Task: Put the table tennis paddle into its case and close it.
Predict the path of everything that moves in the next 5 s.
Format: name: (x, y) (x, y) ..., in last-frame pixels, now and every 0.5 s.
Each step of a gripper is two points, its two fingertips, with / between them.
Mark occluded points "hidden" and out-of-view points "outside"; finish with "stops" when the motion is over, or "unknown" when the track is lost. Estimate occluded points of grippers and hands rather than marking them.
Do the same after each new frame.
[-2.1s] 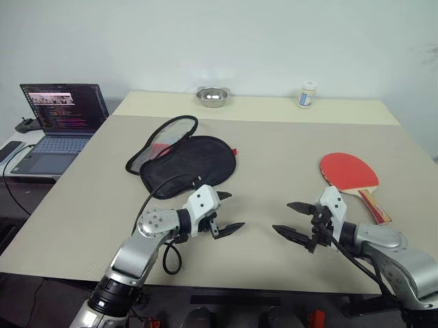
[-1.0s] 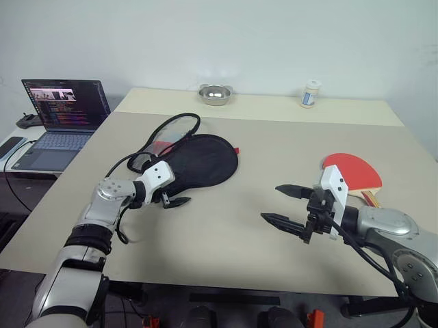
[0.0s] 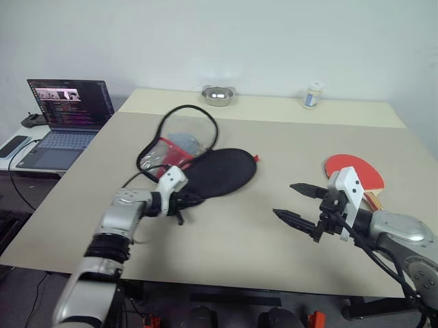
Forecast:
black and red paddle case: (197, 159) (235, 169) (240, 170) (240, 170) (240, 170) (242, 174) (252, 183) (258, 184) (261, 182) stops
grey-blue plush zipper charm: (185, 144) (222, 146) (218, 146) (218, 146) (218, 146) (217, 147) (219, 150) (223, 152) stops
left gripper: (205, 200)/(202, 196) (256, 208)/(254, 204) (245, 207)/(243, 197) (216, 202)/(212, 182) (214, 198)/(211, 178) (219, 199)/(215, 179) (232, 202)/(226, 182) (235, 207)/(230, 186) (237, 209)/(232, 188) (244, 208)/(239, 186) (248, 205)/(243, 181)
right gripper: (273, 210)/(289, 185) (289, 215)/(305, 190) (281, 212)/(299, 194) (258, 210)/(277, 200) (240, 213)/(256, 200) (248, 210)/(254, 205) (283, 214)/(285, 210) (297, 203)/(305, 197) (309, 189)/(324, 181) (342, 184)/(362, 173) (358, 196)/(377, 182)

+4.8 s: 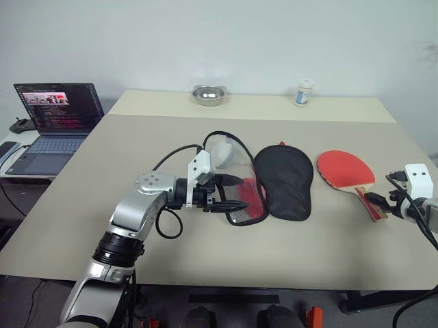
black and red paddle case: (261, 180) (261, 180) (261, 180) (261, 180) (261, 180) (261, 180) (261, 180) (261, 180) (261, 180) (279, 180) (286, 180)
red table tennis paddle: (352, 180) (352, 180) (354, 174) (307, 162) (290, 162) (288, 166) (285, 170) stops
left gripper: (249, 204)/(244, 181) (246, 205)/(242, 182) (244, 206)/(240, 182) (242, 205)/(238, 182) (241, 205)/(237, 182) (241, 205)/(237, 182) (242, 205)/(237, 183) (224, 205)/(217, 184) (210, 192)/(208, 186) (270, 179)/(268, 176) (283, 178)/(281, 175)
right gripper: (364, 195)/(383, 182) (349, 197)/(368, 183) (356, 192)/(365, 186) (308, 186)/(317, 180) (290, 188)/(299, 182) (288, 190)/(297, 184) (282, 185)/(298, 181) (283, 180)/(305, 165) (301, 185)/(322, 158) (317, 188)/(339, 162) (322, 182)/(345, 164)

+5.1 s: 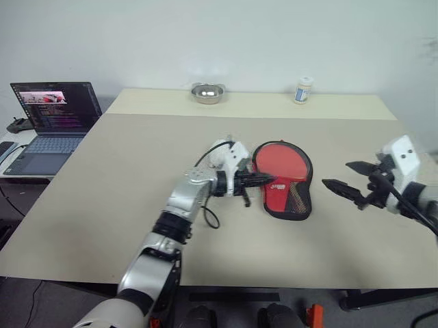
black and red paddle case: (285, 180) (285, 180) (282, 179) (276, 178) (274, 178) (274, 178) (276, 178) (269, 179) (241, 211) (252, 232) (256, 231)
red table tennis paddle: (286, 173) (286, 173) (283, 172) (277, 171) (274, 171) (274, 171) (275, 171) (268, 174) (240, 203) (251, 221) (255, 221)
grey-blue plush zipper charm: (221, 152) (223, 152) (220, 152) (215, 152) (215, 152) (215, 152) (215, 152) (211, 154) (211, 158) (210, 174) (214, 174)
left gripper: (276, 179)/(274, 176) (249, 178)/(247, 176) (242, 174)/(240, 171) (241, 169)/(240, 167) (240, 169)/(239, 166) (238, 167)/(237, 164) (240, 168)/(238, 165) (227, 178)/(225, 175) (222, 207)/(221, 204) (225, 216)/(224, 213) (225, 216)/(224, 213)
right gripper: (322, 180)/(346, 164) (308, 184)/(331, 177) (298, 182)/(320, 179) (291, 180)/(313, 178) (285, 182)/(305, 178) (283, 181)/(302, 177) (285, 187)/(292, 183) (279, 189)/(283, 185) (253, 221)/(257, 217) (267, 241)/(270, 237) (271, 240)/(274, 236)

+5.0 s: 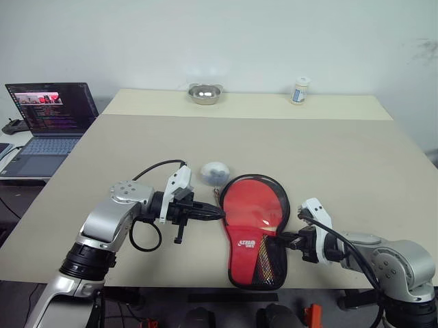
grey-blue plush zipper charm: (214, 174) (214, 174) (214, 174) (214, 175) (214, 176) (216, 169) (217, 161) (235, 157) (290, 156) (298, 170) (290, 176)
left gripper: (225, 216)/(224, 213) (227, 213)/(226, 210) (225, 201)/(220, 192) (223, 189)/(215, 175) (222, 182)/(211, 164) (221, 172)/(213, 159) (219, 163)/(215, 155) (237, 158)/(233, 152) (294, 158)/(291, 152) (302, 171)/(300, 164) (301, 183)/(293, 158)
right gripper: (271, 240)/(274, 236) (287, 214)/(309, 204) (267, 214)/(287, 201) (246, 214)/(265, 198) (229, 215)/(248, 196) (230, 215)/(248, 197) (231, 216)/(249, 197) (232, 217)/(250, 198) (235, 223)/(253, 204) stops

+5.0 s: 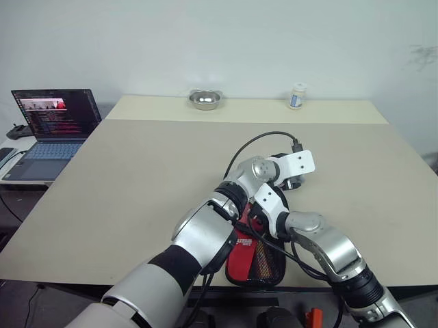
black and red paddle case: (255, 231) (255, 231) (257, 232) (258, 232) (260, 232) (261, 232) (267, 234) (269, 237) (270, 237) (269, 237) (262, 236)
red table tennis paddle: (256, 221) (256, 221) (256, 221) (257, 222) (258, 222) (259, 223) (266, 226) (269, 229) (269, 229) (269, 229) (261, 227)
grey-blue plush zipper charm: (291, 177) (284, 164) (288, 163) (289, 164) (290, 165) (293, 165) (322, 207) (322, 271) (324, 296) (317, 292) (276, 313)
left gripper: (301, 184)/(294, 159) (279, 167)/(266, 151) (253, 183)/(243, 163) (267, 206)/(259, 186) (270, 205)/(262, 185) (271, 206)/(263, 186) (279, 208)/(269, 187) (284, 212)/(273, 191) (284, 212)/(274, 192) (283, 213)/(273, 192) (256, 203)/(247, 181)
right gripper: (232, 223)/(250, 204) (241, 212)/(260, 193) (275, 184)/(297, 166) (292, 161)/(314, 148) (281, 162)/(296, 152) (287, 164)/(294, 158) (322, 208)/(327, 201) (324, 278)/(330, 268) (328, 305)/(334, 292) (320, 269)/(326, 236) (297, 206)/(310, 186)

